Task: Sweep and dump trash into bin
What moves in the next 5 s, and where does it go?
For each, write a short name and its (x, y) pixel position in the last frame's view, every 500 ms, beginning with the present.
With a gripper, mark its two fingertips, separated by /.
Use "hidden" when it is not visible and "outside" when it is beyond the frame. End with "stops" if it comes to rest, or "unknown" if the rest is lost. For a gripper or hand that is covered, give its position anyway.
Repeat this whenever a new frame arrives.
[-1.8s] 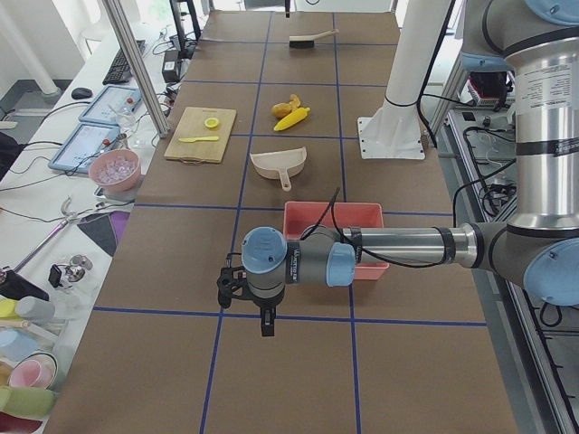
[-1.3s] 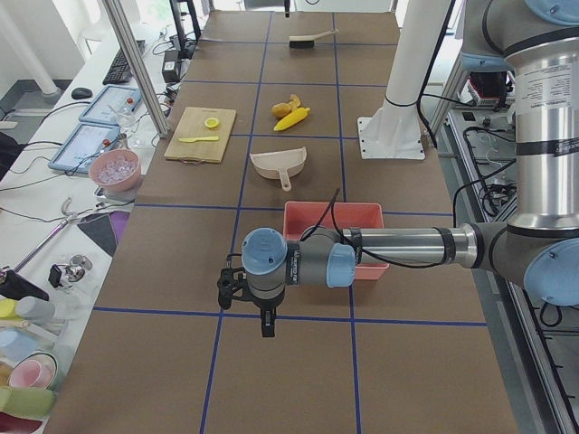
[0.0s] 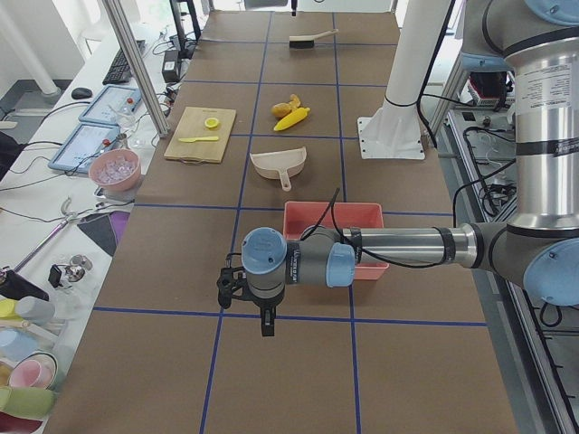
hand brush with black bristles: (310, 39) (310, 39) (310, 39) (310, 39) (310, 39) (310, 39) (308, 38) (307, 37) (303, 33) (296, 25) (293, 19)
robot's left gripper: (269, 328)/(270, 294) (269, 328)/(270, 294) (270, 328)/(270, 295) (269, 328)/(270, 294) (268, 327)/(269, 293) (268, 327)/(269, 293) (262, 320)/(264, 286) (257, 309)/(261, 276) (254, 298)/(259, 266) (256, 263)/(265, 235) (254, 227)/(267, 202)
robot's right gripper: (297, 20)/(299, 13) (313, 25)/(315, 18) (322, 29)/(323, 22) (329, 31)/(330, 24) (333, 34)/(333, 26) (330, 40)/(330, 33) (329, 42)/(329, 39) (328, 43)/(328, 41) (322, 39)/(322, 37) (314, 31)/(314, 29) (314, 30)/(314, 28)

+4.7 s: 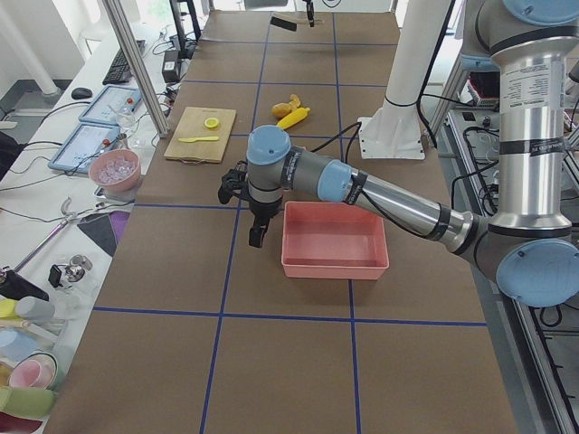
hand brush with black bristles: (293, 22) (292, 17) (291, 12) (293, 22) (298, 46) (302, 65) (303, 73) (305, 81) (303, 89) (300, 95) (300, 96)
yellow corn cob: (291, 118) (291, 118) (291, 118) (291, 118) hidden hidden hidden (291, 118) (298, 122) (307, 126) hidden
robot's left gripper: (258, 248)/(269, 221) (248, 210)/(263, 187) (256, 191)/(274, 173) (258, 171)/(278, 159) (266, 162)/(290, 156) (272, 171)/(296, 167) (273, 178)/(297, 175) (277, 182)/(299, 179) (278, 185)/(300, 182) (281, 189)/(300, 186) (281, 182)/(289, 181)
robot's right gripper: (314, 30)/(314, 29) (313, 28)/(314, 27) (311, 22)/(312, 21) (310, 28)/(310, 28) (312, 45)/(312, 45) (326, 67)/(325, 66) (328, 76)/(328, 75) (327, 83)/(327, 82) (326, 90)/(326, 88) (323, 96)/(323, 95) (323, 96)/(323, 95)

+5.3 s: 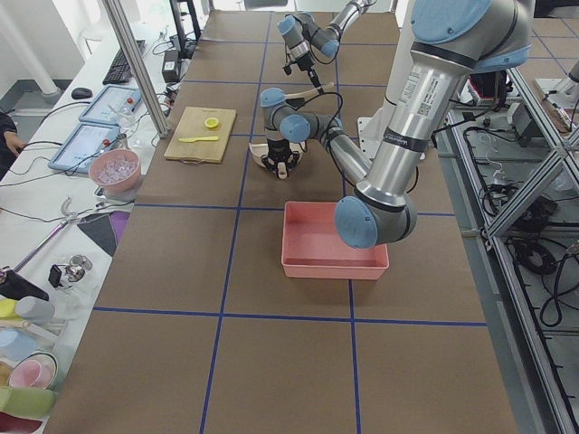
hand brush with black bristles: (300, 96) (300, 93) (299, 91) (299, 89) (299, 86) (300, 92) (302, 100) (303, 107) (303, 113) (300, 110) (289, 96)
beige dustpan: (277, 156) (281, 152) (285, 149) (289, 146) stops
yellow-brown potato: hidden hidden hidden hidden hidden hidden (277, 121) (274, 123) (271, 126) (269, 127) (261, 126)
robot's left gripper: (278, 176)/(287, 175) (279, 173)/(287, 172) (285, 169)/(293, 168) (290, 167)/(298, 166) (291, 168)/(299, 167) stops
robot's right gripper: (323, 95)/(322, 94) (322, 94)/(322, 93) (322, 92)/(322, 91) (320, 89)/(320, 88) (321, 85)/(320, 84) (325, 89)/(324, 89) (324, 97)/(323, 96) (327, 104)/(326, 103) (326, 113)/(324, 112) (324, 113)/(323, 112) (311, 95)/(311, 95)

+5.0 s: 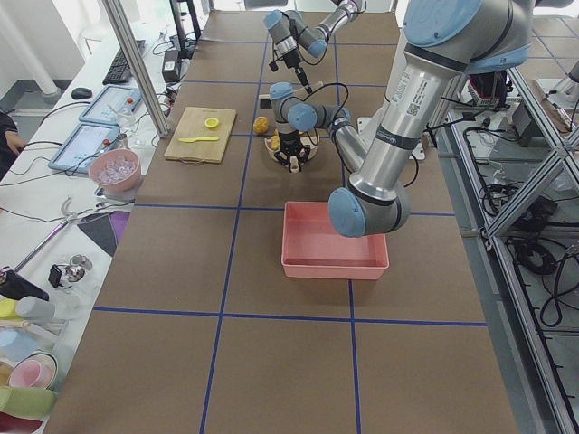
hand brush with black bristles: (289, 96) (281, 90) (276, 97) (271, 106) (277, 113) (288, 121) (291, 121) (291, 118) (291, 116) (280, 96) (270, 72)
yellow corn cob: hidden hidden hidden (289, 137) (293, 136) (299, 134) (301, 133) (303, 132) (304, 132) (305, 132) hidden
yellow-brown potato: (261, 126) (263, 124) (263, 125) (262, 125) (264, 129) (267, 133) (269, 137) (272, 139) stops
robot's right gripper: (311, 95)/(311, 94) (301, 89)/(301, 88) (291, 97)/(291, 96) (289, 102)/(288, 102) (297, 109)/(296, 109) (310, 120)/(309, 119) (318, 128)/(317, 126) (320, 128)/(319, 126) (317, 123)/(316, 122) (308, 103)/(308, 102) (288, 75)/(289, 73)

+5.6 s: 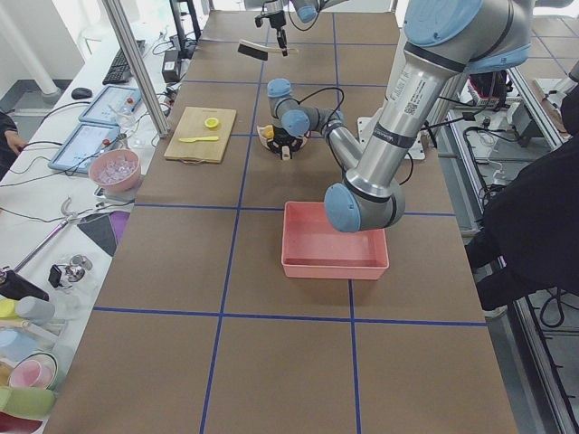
hand brush with black bristles: (264, 51) (268, 50) (273, 50) (276, 50) (279, 50) stops
beige dustpan: (282, 138) (278, 131) (273, 123) (271, 118) (276, 125) (282, 132) (284, 140) (284, 153) (286, 170) (289, 186) (295, 188)
yellow corn cob: hidden hidden hidden hidden hidden hidden (302, 126) (301, 135) (298, 148) (295, 160) (299, 163)
yellow-brown potato: (271, 132) (267, 124) (263, 116) (262, 111) (267, 118) (272, 125) (275, 133) (274, 147) (273, 170) (273, 190) (279, 194)
ginger root: hidden hidden hidden hidden hidden hidden (294, 133) (293, 145) (291, 164) (290, 181) (295, 184)
robot's left gripper: (283, 160)/(291, 159) (282, 152)/(289, 151) (280, 140)/(288, 139) (280, 139)/(289, 137) (288, 146)/(297, 144) (302, 152)/(311, 149) (309, 163)/(319, 160) (310, 179)/(320, 175) (320, 202)/(329, 196) (330, 210)/(337, 202) (337, 209)/(343, 200)
robot's right gripper: (286, 59)/(286, 58) (291, 50)/(291, 48) (297, 50)/(297, 48) (299, 52)/(299, 50) (303, 52)/(302, 49) (304, 52)/(303, 49) (303, 52)/(303, 50) (303, 53)/(303, 50) (302, 53)/(302, 49) (293, 47)/(293, 40) (275, 30)/(274, 20)

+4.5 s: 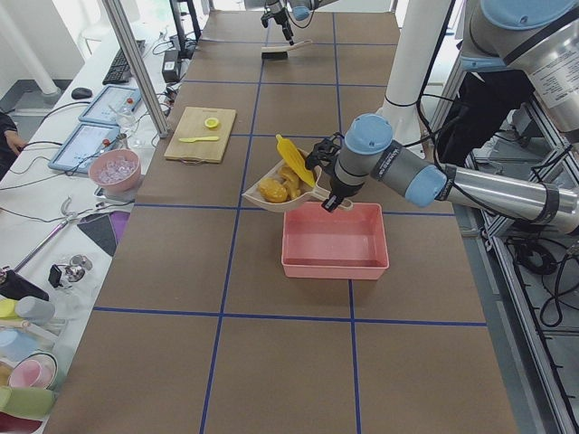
beige dustpan: (289, 186) (294, 188) (298, 189) (298, 190) (298, 190) (301, 193) (307, 198) (315, 200) (323, 203) (333, 205) (344, 207)
yellow corn cob: (295, 160) (298, 163) (299, 166) (296, 169) (292, 172) (293, 177) (299, 182) (308, 184) (316, 186) (326, 188) (335, 190)
yellow-brown potato: (272, 190) (278, 194) (282, 197) (280, 200) (278, 203) (279, 207) (284, 211) (293, 214) (301, 216) (311, 219) (321, 222)
ginger root: (289, 181) (294, 184) (297, 186) (294, 190) (291, 193) (292, 197) (298, 201) (306, 204) (315, 206) (324, 209) (334, 211)
robot's left gripper: (330, 210)/(337, 202) (336, 209)/(342, 200) (345, 208)/(350, 199) (342, 202)/(347, 193) (345, 203)/(349, 194) (350, 207)/(354, 197) (354, 210)/(358, 201) (363, 216)/(368, 206) (374, 220)/(378, 211) (386, 224)/(391, 214) (397, 221)/(401, 211)
robot's right gripper: (295, 49)/(294, 41) (276, 32)/(275, 22) (286, 24)/(285, 14) (292, 23)/(291, 14) (291, 18)/(291, 10) stops

